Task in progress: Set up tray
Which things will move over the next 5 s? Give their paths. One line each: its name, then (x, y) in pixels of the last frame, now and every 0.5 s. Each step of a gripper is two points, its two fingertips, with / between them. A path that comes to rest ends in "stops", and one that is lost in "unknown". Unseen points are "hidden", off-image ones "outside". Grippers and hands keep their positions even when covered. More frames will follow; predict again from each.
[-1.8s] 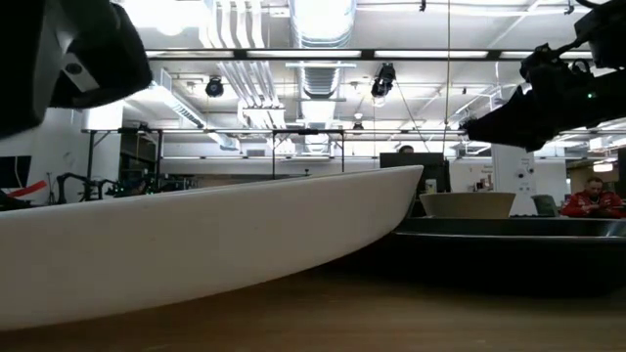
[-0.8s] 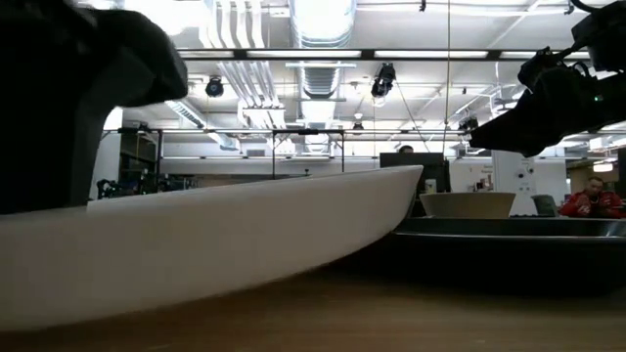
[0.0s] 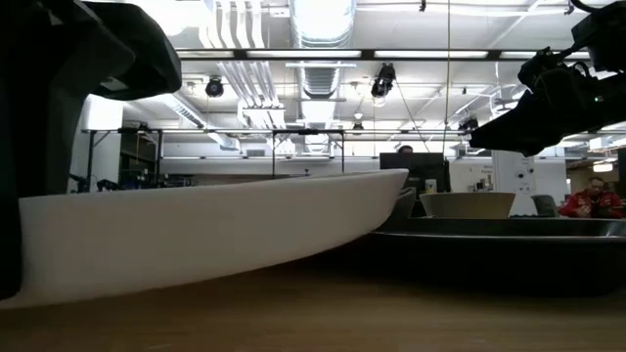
white plate: (161, 231) (147, 191) (209, 186) (268, 171) (303, 127) (289, 149) (285, 167) (281, 186) (273, 204) (264, 214) (265, 214)
robot's left gripper: (20, 279)/(18, 279) (22, 192)/(22, 192) (146, 158)/(146, 158) (227, 148)/(227, 148) (269, 109)/(269, 109) (256, 131)/(256, 131) (248, 173)/(248, 173) (267, 189)/(267, 189) (259, 207)/(259, 207) (252, 218)/(252, 218) (259, 217)/(259, 217)

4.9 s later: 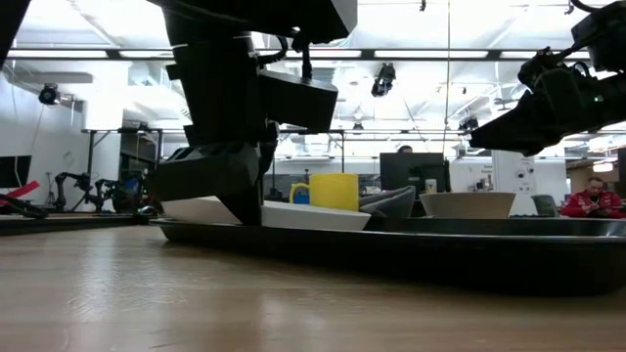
white plate: (265, 214) (266, 213) (268, 213) (269, 214) (271, 214) (271, 214) (271, 214) (271, 214) (273, 215) (283, 220) (283, 223)
robot's left gripper: (257, 217)/(257, 217) (274, 218)/(274, 218) (269, 223)/(268, 227) (283, 207)/(284, 217) (298, 174)/(303, 185) (298, 164)/(305, 170) (269, 180)/(277, 184) (245, 200)/(253, 200) (245, 213)/(254, 214) (249, 221)/(258, 222) (249, 220)/(258, 221)

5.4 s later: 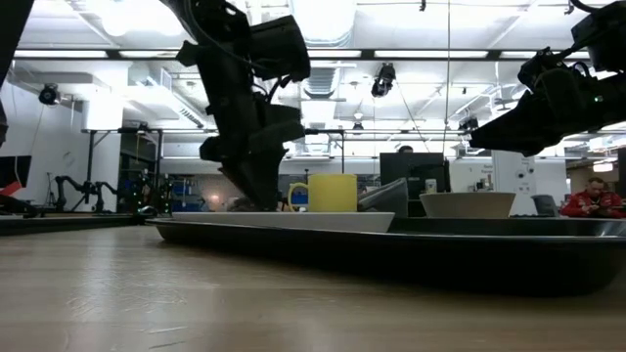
robot's left gripper: (263, 201)/(272, 201) (265, 198)/(274, 198) (275, 179)/(282, 181) (276, 175)/(282, 178) (289, 169)/(294, 170) (284, 168)/(287, 168) (248, 112)/(242, 101) (193, 95)/(178, 80) (198, 91)/(182, 77) (199, 83)/(187, 71) (166, 64)/(152, 52)

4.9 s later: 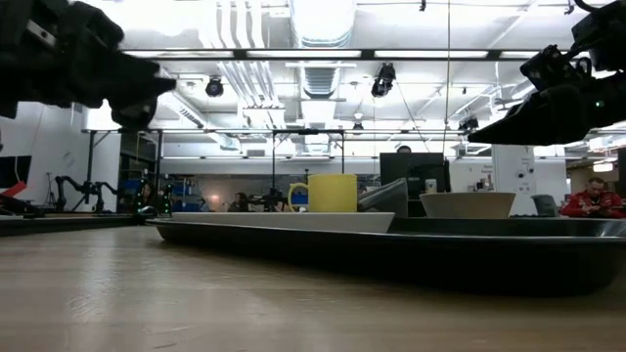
robot's left gripper: (172, 74)/(159, 62) (154, 57)/(139, 44) (140, 65)/(124, 54) (140, 78)/(124, 68) (141, 84)/(125, 75) stops
robot's right gripper: (471, 140)/(468, 140) (471, 140)/(468, 141) (471, 140)/(468, 141) (471, 140)/(468, 140) (462, 96)/(461, 100) (463, 113)/(469, 110) (472, 108)/(479, 107) (461, 146)/(469, 140) (460, 181)/(466, 178) (455, 206)/(460, 201) (453, 225)/(456, 221)

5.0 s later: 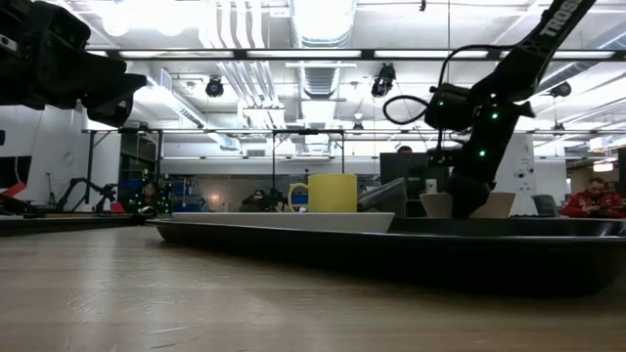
beige bowl: (468, 208) (471, 200) (477, 170) (477, 166) (479, 175) (501, 196) (509, 207) (509, 207) (497, 201) (479, 191) (441, 166)
gray cloth: (384, 200) (381, 200) (437, 205) (439, 202) (442, 206) (450, 212) (454, 212) (454, 212) hidden hidden hidden
robot's right gripper: (453, 225)/(456, 221) (457, 212)/(457, 212) (460, 179)/(460, 179) (458, 175)/(458, 175) (460, 179)/(460, 179) (462, 188)/(463, 188) (476, 195)/(477, 195) (480, 198)/(481, 197) (493, 208)/(493, 207) (473, 188)/(473, 188) (452, 158)/(452, 158)

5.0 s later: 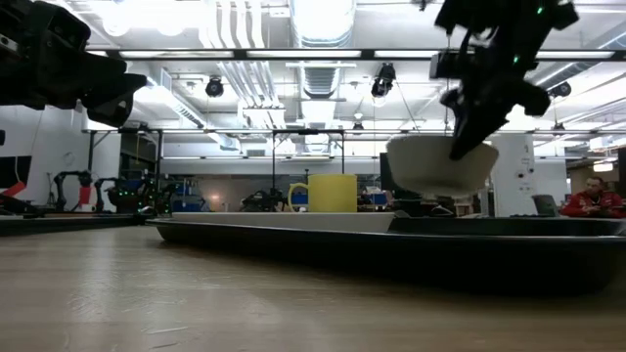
beige bowl: (441, 166) (402, 137) (331, 154) (298, 168) (288, 173) (289, 182) (289, 190) (291, 195) (293, 197) stops
robot's right gripper: (452, 158)/(452, 158) (422, 130)/(422, 130) (360, 153)/(360, 153) (330, 169)/(330, 169) (317, 197)/(317, 197) (314, 192)/(314, 192) (315, 193)/(315, 193) (318, 195)/(312, 191) (322, 181)/(311, 174) (354, 182)/(342, 177) (370, 134)/(360, 134)

